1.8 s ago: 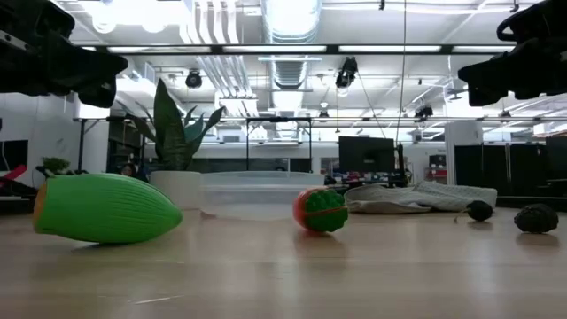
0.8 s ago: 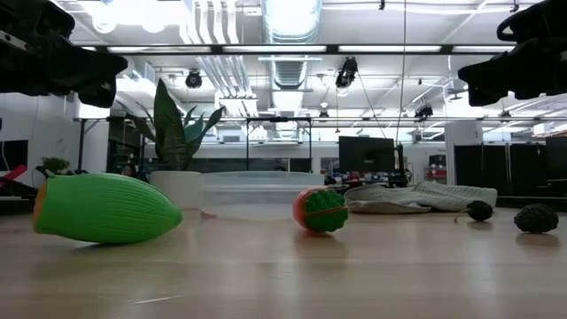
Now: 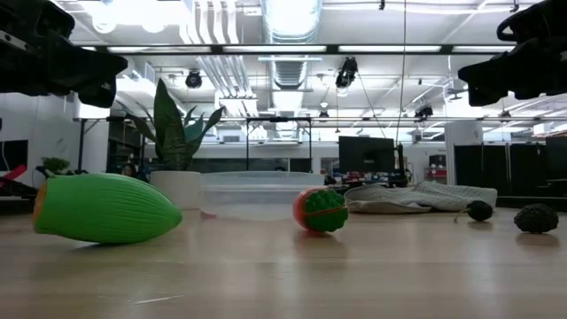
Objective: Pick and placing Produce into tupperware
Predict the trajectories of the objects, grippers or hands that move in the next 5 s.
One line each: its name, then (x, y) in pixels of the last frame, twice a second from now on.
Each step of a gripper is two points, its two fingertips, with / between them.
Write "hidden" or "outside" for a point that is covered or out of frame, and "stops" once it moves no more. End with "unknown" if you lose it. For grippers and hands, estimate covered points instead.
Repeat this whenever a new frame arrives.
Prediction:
robot's right gripper: (459, 76)/(459, 76) (459, 76)/(459, 76) (459, 76)/(459, 76) (459, 74)/(459, 74) (458, 72)/(458, 72) (462, 62)/(447, 78) (459, 51)/(442, 70) (461, 109)/(440, 120) (478, 165)/(454, 170) (496, 213)/(471, 212) (491, 219)/(468, 217)

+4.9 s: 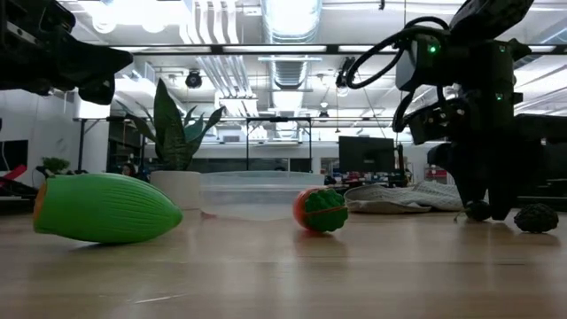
dark cherry with stem: (478, 210) (478, 210) (476, 210) (472, 210) (457, 203) (383, 175) (308, 147) (295, 181) hidden hidden hidden
robot's right gripper: (496, 220)/(472, 218) (486, 218)/(463, 217) (490, 221)/(467, 220) (482, 221)/(473, 220) (464, 206)/(456, 207) (356, 122)/(351, 125) (294, 134)/(293, 135) (290, 186)/(288, 185) (297, 187)/(295, 185) (300, 178)/(296, 177) (362, 65)/(352, 74)

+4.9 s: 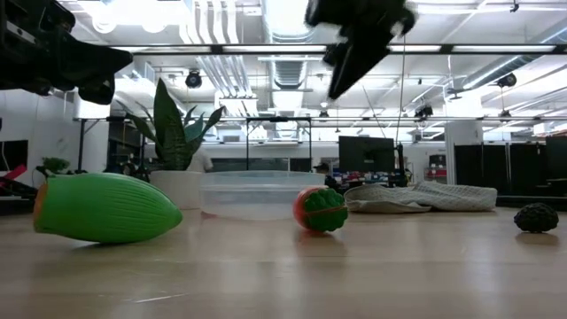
toy blackberry: (536, 219) (536, 219) (536, 219) (536, 219) (536, 219) (536, 219) (536, 219) (536, 219) (536, 219) (536, 219) (428, 168)
robot's right gripper: (341, 90)/(333, 96) (457, 6)/(434, 24) (501, 92)/(468, 106) (514, 138)/(476, 152) (544, 134)/(497, 156) outside/(512, 168) outside/(514, 220) (554, 231)/(509, 222) (547, 235)/(515, 227) (536, 232)/(522, 228) (421, 175)/(416, 172)

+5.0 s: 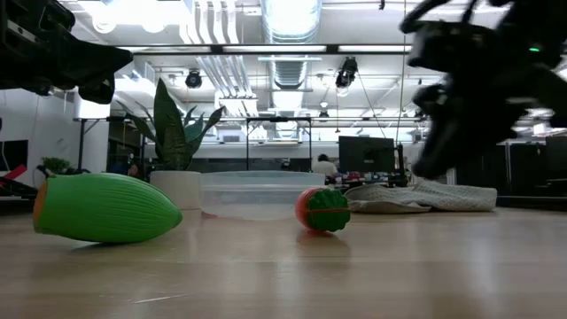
toy blackberry: (428, 168) (322, 121) (297, 174) (293, 184) (266, 201) stops
robot's right gripper: (421, 175)/(416, 172) (318, 128)/(317, 126) (294, 179)/(292, 177) (289, 183)/(288, 181) (291, 184)/(288, 180) (311, 122)/(309, 123) (381, 29)/(374, 34) outside outside outside outside

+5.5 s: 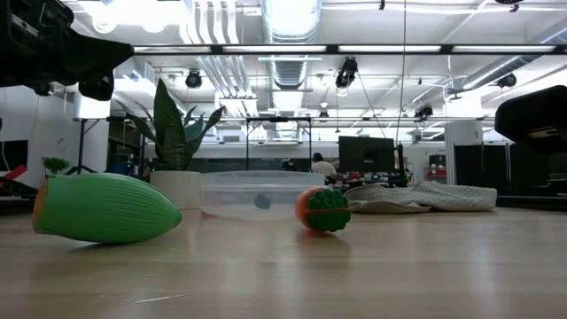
yellow-orange toy fruit slice: hidden hidden hidden (508, 192) (362, 132) (297, 125) (290, 160) (274, 181) (273, 194) (273, 196) (274, 199)
robot's right gripper: outside outside outside (492, 201)/(491, 201) (345, 125)/(344, 125) (290, 126)/(290, 126) (284, 160)/(284, 160) (270, 186)/(270, 186) (271, 190)/(271, 190) (271, 190)/(271, 189) (274, 166)/(273, 167)

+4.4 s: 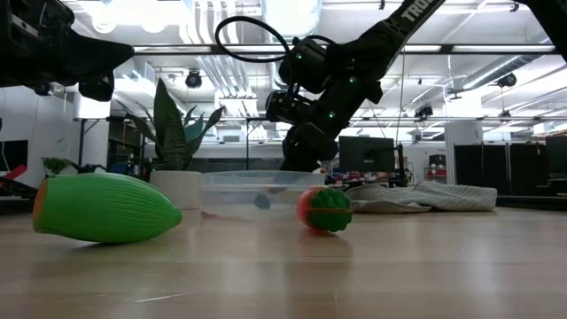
robot's right gripper: (271, 190)/(271, 189) (274, 182)/(273, 182) (283, 57)/(279, 64) outside (316, 96)/(323, 96) (306, 167)/(320, 166) (298, 182)/(314, 182) (303, 196)/(319, 195) (307, 202)/(323, 200) stops

